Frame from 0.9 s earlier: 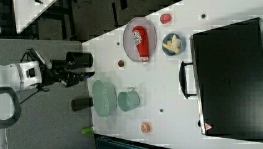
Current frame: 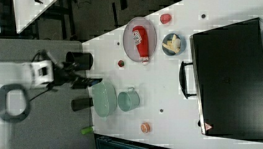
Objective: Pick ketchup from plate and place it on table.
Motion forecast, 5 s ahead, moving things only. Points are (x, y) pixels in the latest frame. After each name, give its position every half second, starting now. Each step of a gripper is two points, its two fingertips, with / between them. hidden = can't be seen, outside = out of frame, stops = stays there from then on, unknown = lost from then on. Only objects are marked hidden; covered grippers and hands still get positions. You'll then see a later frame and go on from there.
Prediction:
red ketchup bottle: (141, 43) (141, 43) (141, 43) (141, 43) (141, 42) (142, 41) (138, 41) (121, 43) (103, 44) (122, 65) (138, 79)
robot gripper: (102, 79)/(97, 82) (126, 72)/(124, 74) (138, 63)/(138, 63) (141, 51)/(142, 51) (144, 46)/(145, 45) (147, 45)/(148, 44) (146, 44)/(147, 43) (130, 46)/(130, 45) (115, 48)/(114, 47) (133, 68)/(133, 68) (145, 81)/(147, 82)

